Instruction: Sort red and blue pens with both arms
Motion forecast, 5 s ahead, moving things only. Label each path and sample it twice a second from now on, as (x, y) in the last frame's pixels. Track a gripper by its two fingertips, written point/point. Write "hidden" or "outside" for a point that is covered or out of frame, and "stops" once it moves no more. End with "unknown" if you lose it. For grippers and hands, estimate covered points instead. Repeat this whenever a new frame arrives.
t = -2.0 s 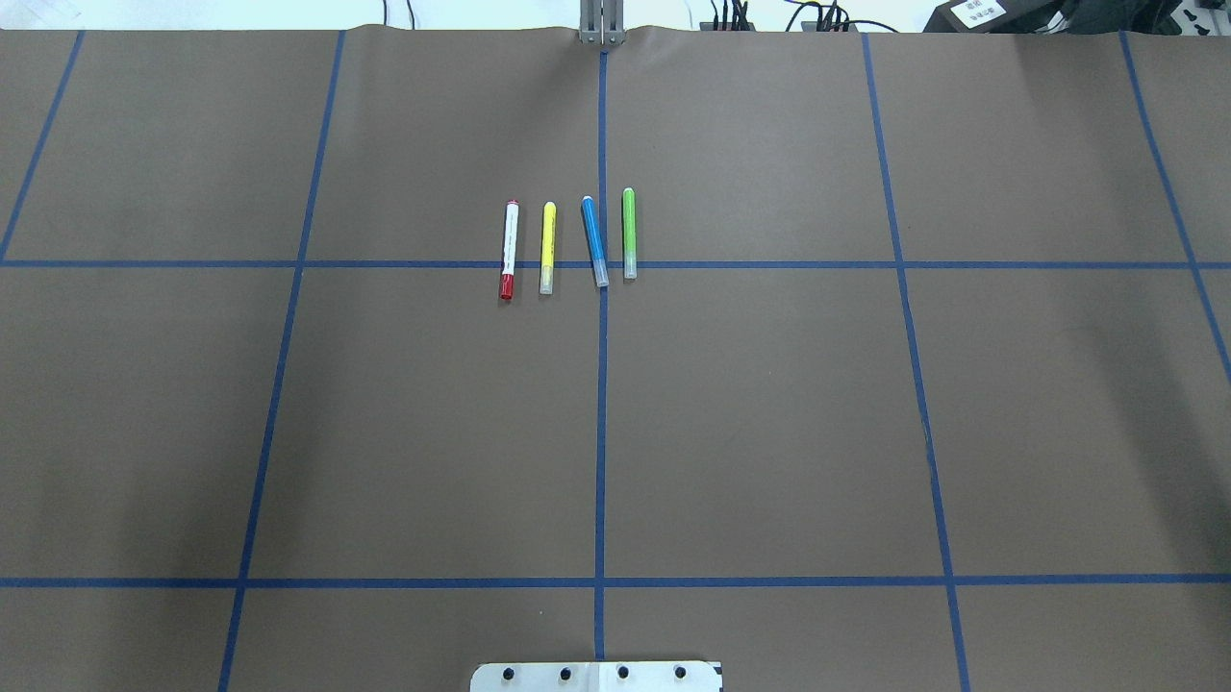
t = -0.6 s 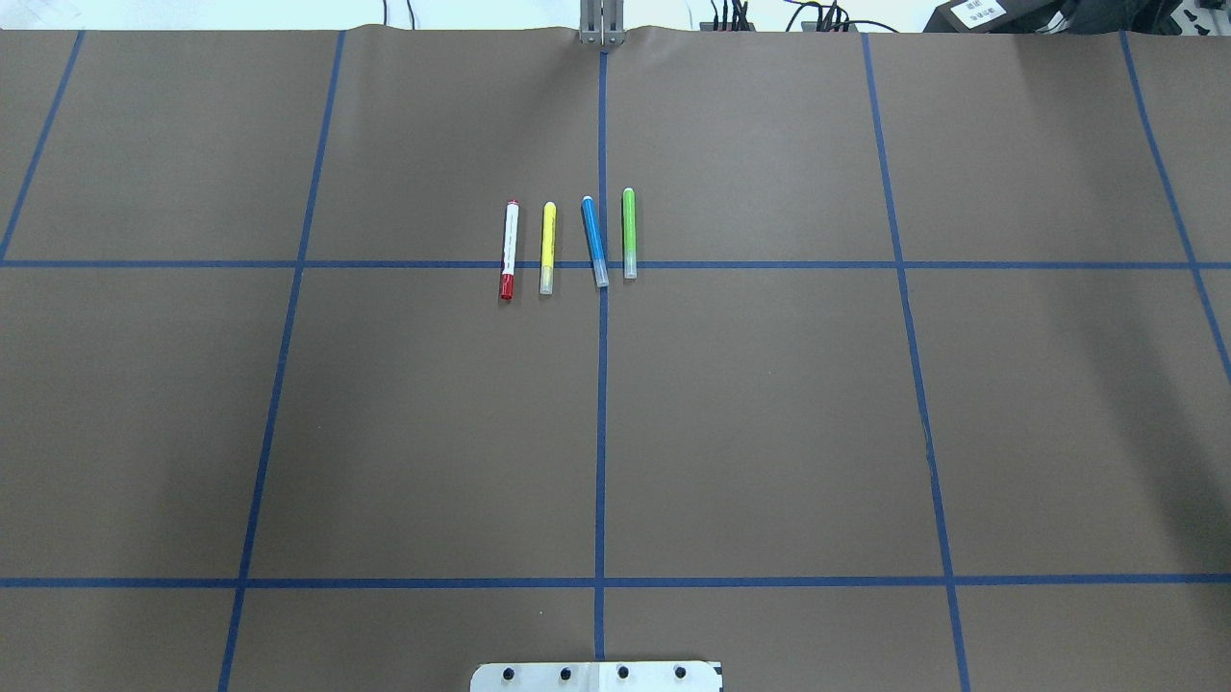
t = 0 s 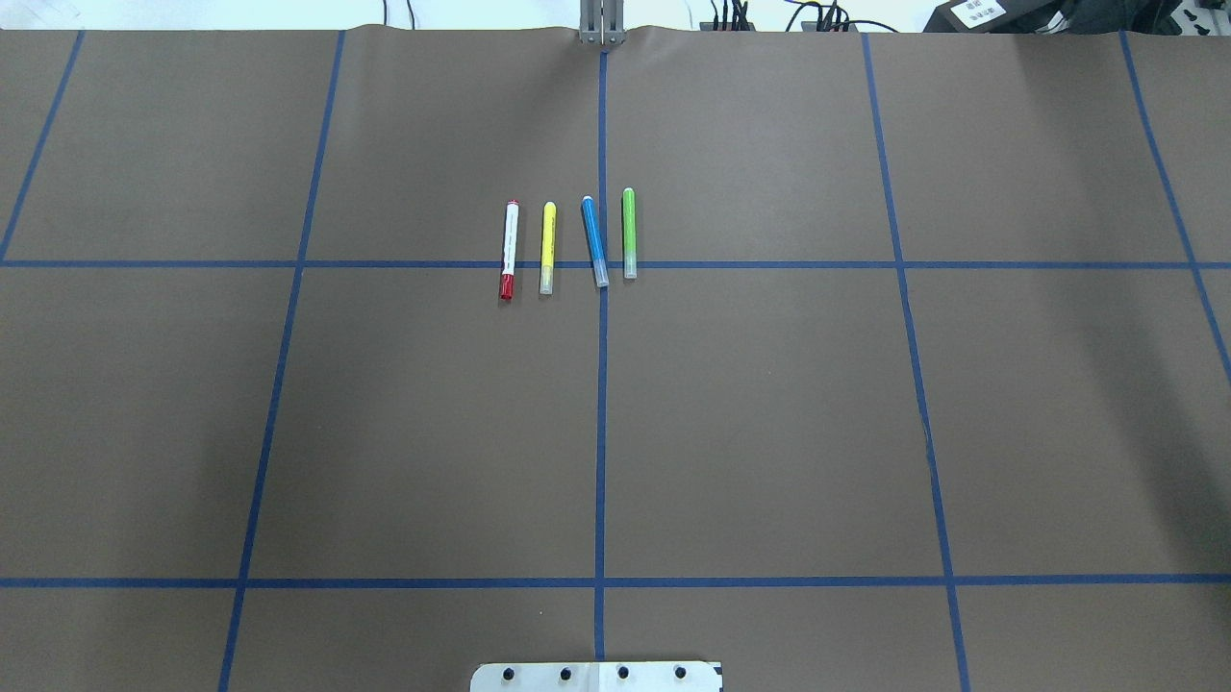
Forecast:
robot's left gripper: outside (29, 231)/(92, 245) (241, 273)/(310, 278) (387, 291)/(456, 293) (457, 281)/(526, 284) (485, 285)/(537, 290) (488, 287)/(523, 291) (489, 288)/(520, 292) (487, 290)/(518, 294) (488, 294)/(518, 297) (498, 298)/(515, 300)
robot's right gripper: outside outside (1143, 235)/(1220, 231) (1062, 245)/(1140, 242) (1057, 247)/(1134, 244) stops

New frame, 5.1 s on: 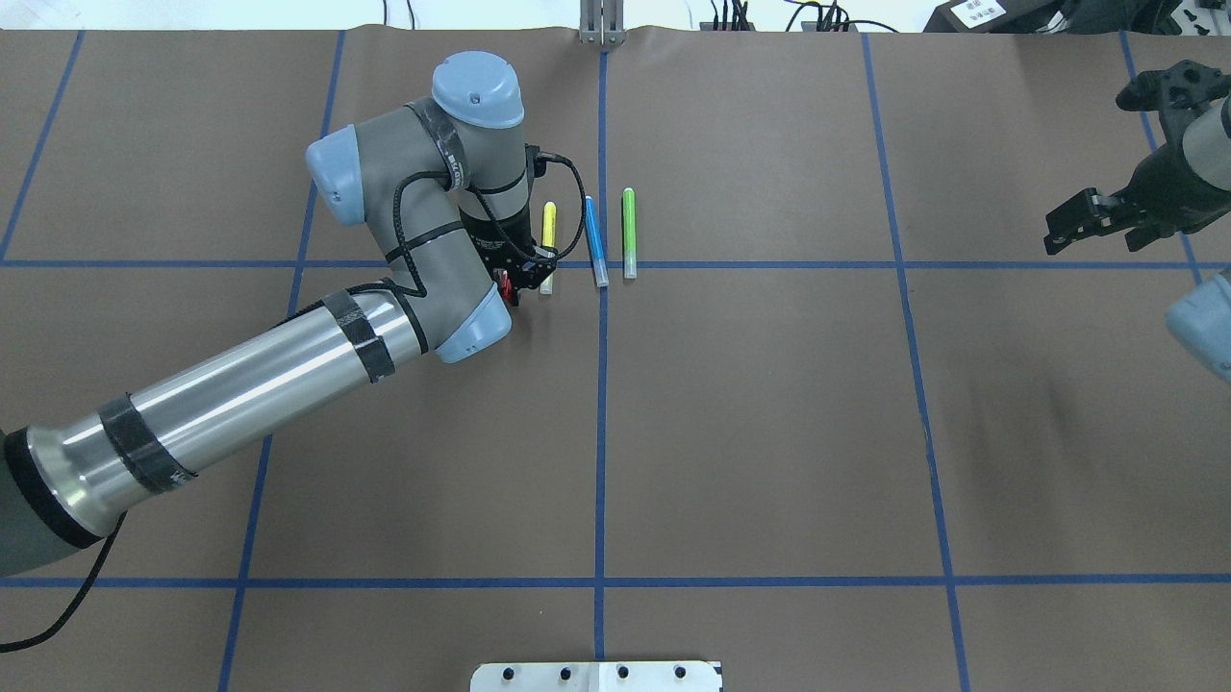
white marker with red cap: (510, 252) (509, 251) (508, 250) (494, 243) (391, 259) (224, 302) (85, 352) hidden hidden hidden hidden
robot's left gripper: (499, 299)/(516, 301) (500, 301)/(517, 303) (505, 298)/(516, 299) (483, 293)/(495, 295) (364, 320)/(377, 324) (162, 374)/(176, 382) outside outside outside outside outside

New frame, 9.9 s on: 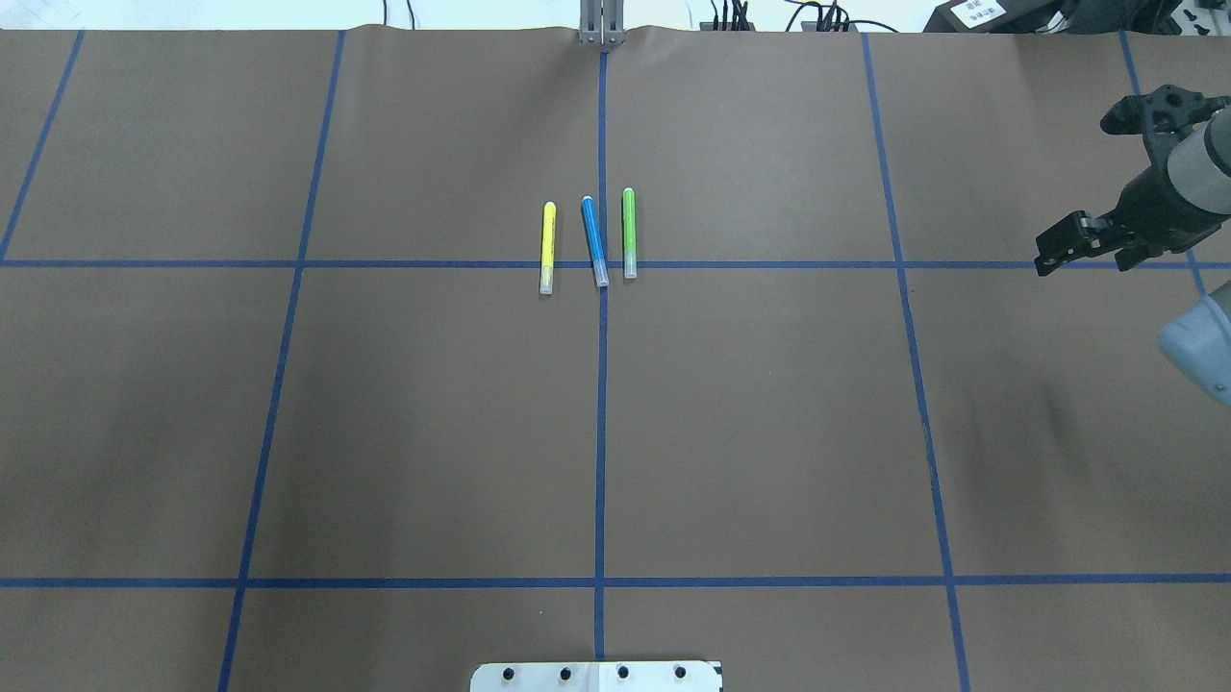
robot's right gripper: (1045, 273)/(1120, 268) (1027, 270)/(1102, 264) (902, 274)/(975, 273) (746, 275)/(820, 274) (636, 240)/(711, 238) (572, 215)/(644, 208) (585, 234)/(627, 225) (587, 267)/(627, 258) (591, 283)/(625, 274) (589, 284)/(619, 277) (592, 288)/(617, 282)

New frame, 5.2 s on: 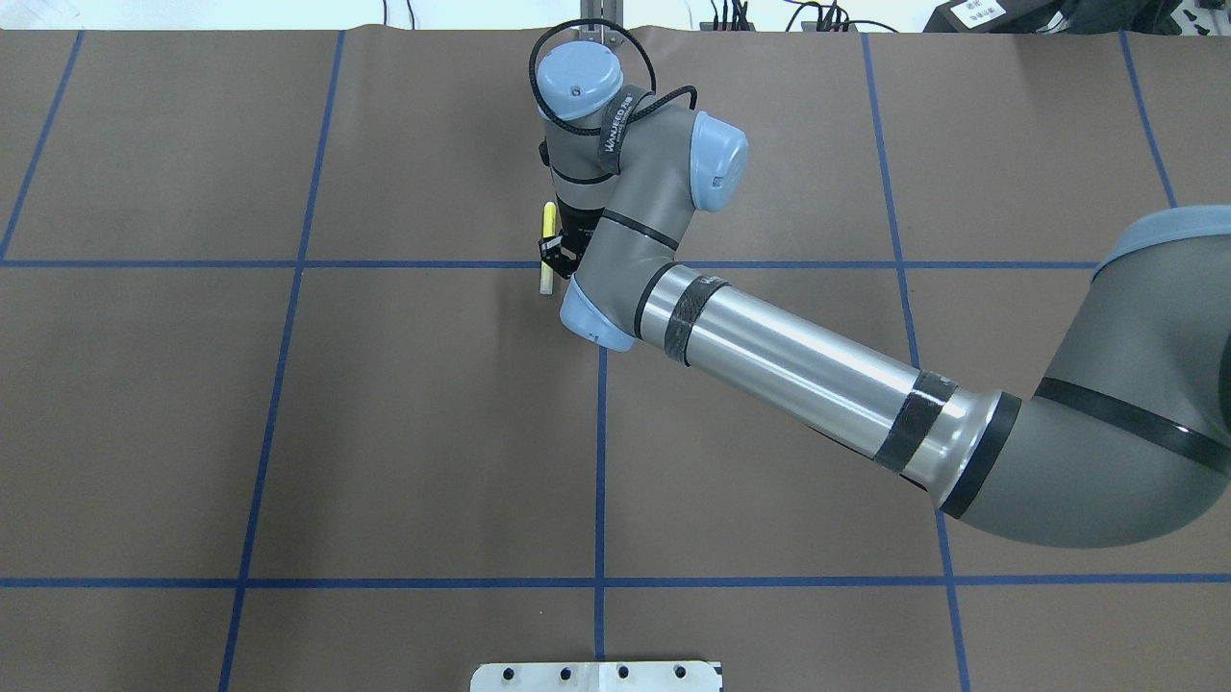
blue pen: hidden hidden hidden hidden hidden hidden hidden hidden (807, 226) (971, 292) (1162, 375)
robot's right gripper: (592, 289)/(616, 284) (591, 290)/(615, 286) (592, 292)/(614, 288) (596, 292)/(615, 288) (600, 291)/(612, 289) (580, 267)/(592, 265) (586, 243)/(599, 241) (660, 255)/(673, 252) (816, 287)/(829, 282) (984, 341)/(996, 333) (1225, 437)/outside

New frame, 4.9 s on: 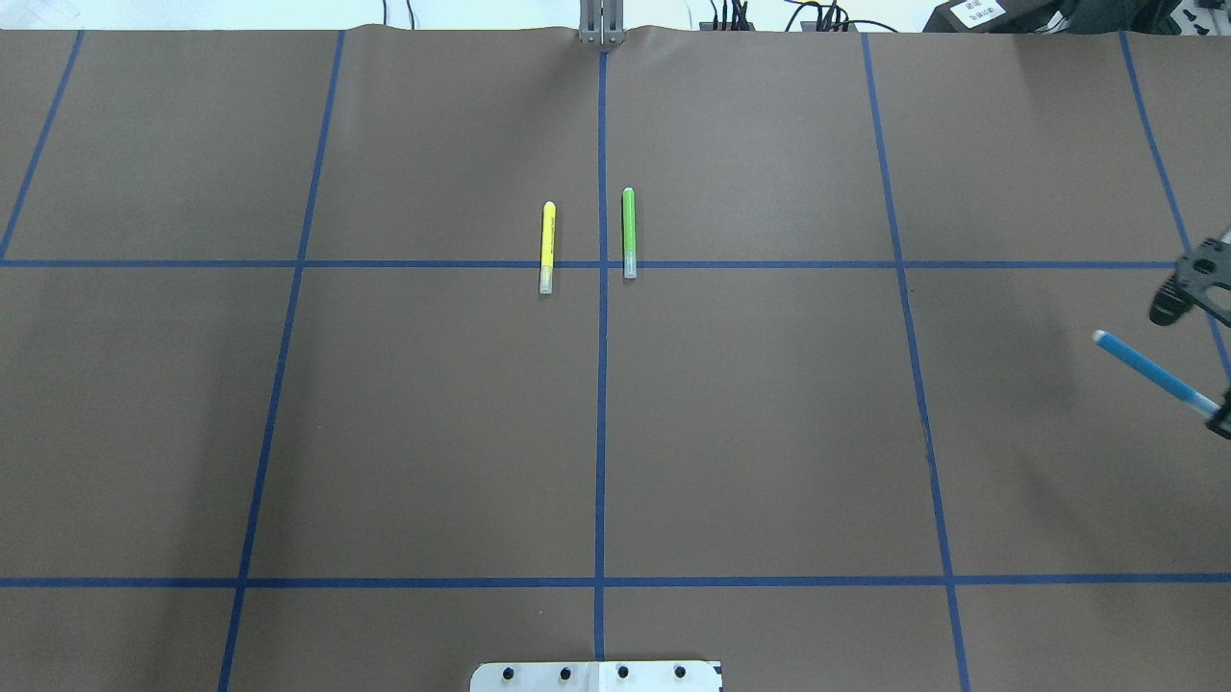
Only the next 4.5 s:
robot's right gripper: (1196, 424)/(1206, 413) outside outside outside outside outside outside outside outside outside

